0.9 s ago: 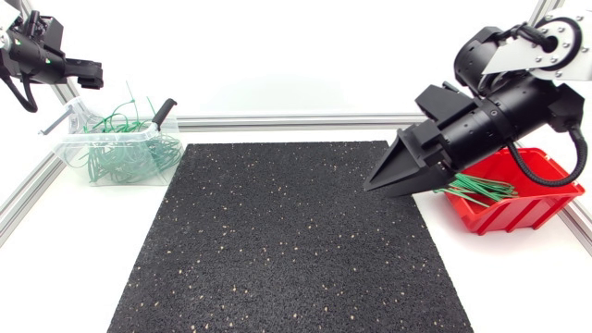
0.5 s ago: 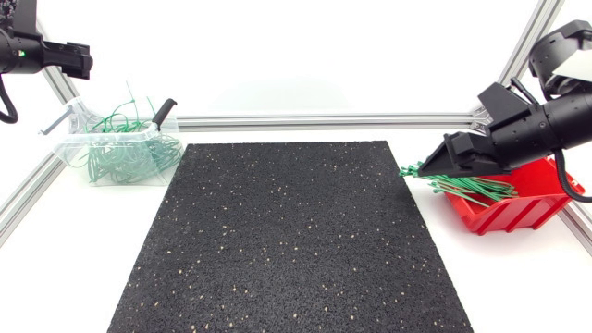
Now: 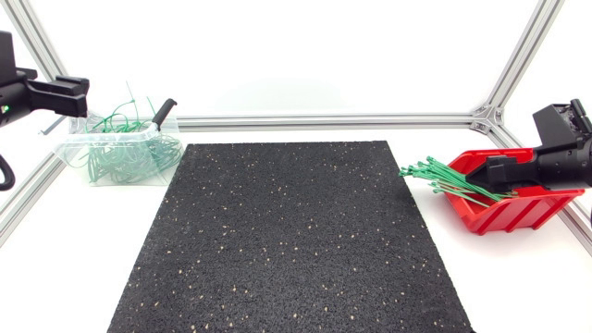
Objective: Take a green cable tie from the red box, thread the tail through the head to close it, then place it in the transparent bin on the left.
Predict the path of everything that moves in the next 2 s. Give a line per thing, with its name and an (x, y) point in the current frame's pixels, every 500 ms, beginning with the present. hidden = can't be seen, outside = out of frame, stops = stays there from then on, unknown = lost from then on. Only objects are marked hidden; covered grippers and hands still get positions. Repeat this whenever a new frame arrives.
robot's left gripper: (58, 80) (43, 110) (50, 157) (79, 203) (88, 216)
robot's right gripper: (489, 176) (519, 176) (518, 187) (505, 200) (495, 209)

